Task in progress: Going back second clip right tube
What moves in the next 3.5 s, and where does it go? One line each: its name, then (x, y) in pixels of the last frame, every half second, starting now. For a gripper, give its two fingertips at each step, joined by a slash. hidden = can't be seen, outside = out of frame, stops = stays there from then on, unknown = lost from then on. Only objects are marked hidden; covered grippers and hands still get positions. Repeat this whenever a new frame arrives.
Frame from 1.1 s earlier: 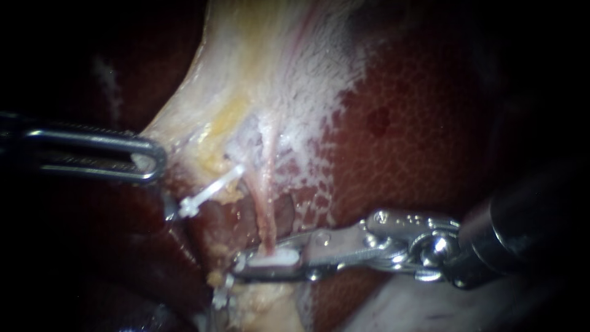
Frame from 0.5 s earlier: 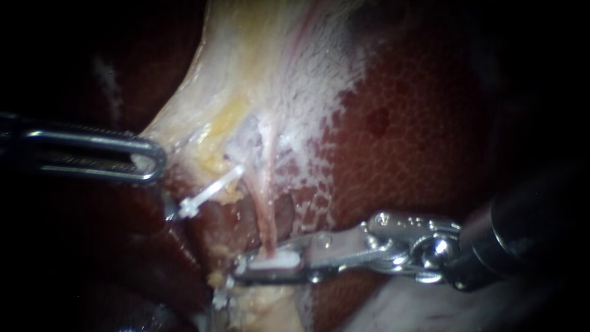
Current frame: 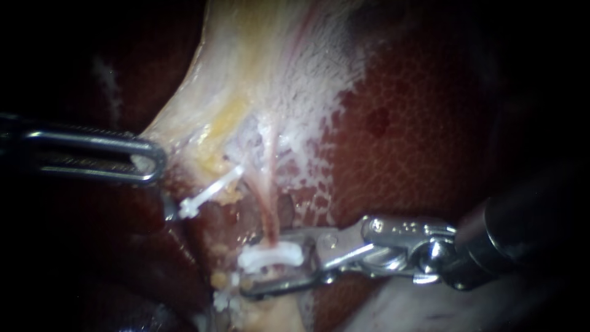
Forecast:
white surgical clip: (272, 260) (274, 263) (274, 262) (274, 261) (275, 258) (278, 255) (282, 254) (285, 253)
pale yellowish gallbladder: (247, 97) (247, 97) (247, 97) (247, 97) (246, 94) (250, 93) (257, 94) (261, 95)
left gripper: (164, 163)/(160, 154) (164, 164)/(160, 155) (163, 164)/(159, 155) (162, 162)/(159, 153) (163, 158)/(159, 148) (171, 160)/(168, 149) (190, 170)/(187, 157) (201, 175)/(198, 162)
right gripper: (252, 240)/(242, 291) (267, 231)/(257, 291) (313, 207)/(310, 268) (335, 186)/(336, 254) (350, 178)/(353, 248) (355, 177)/(358, 247) stops

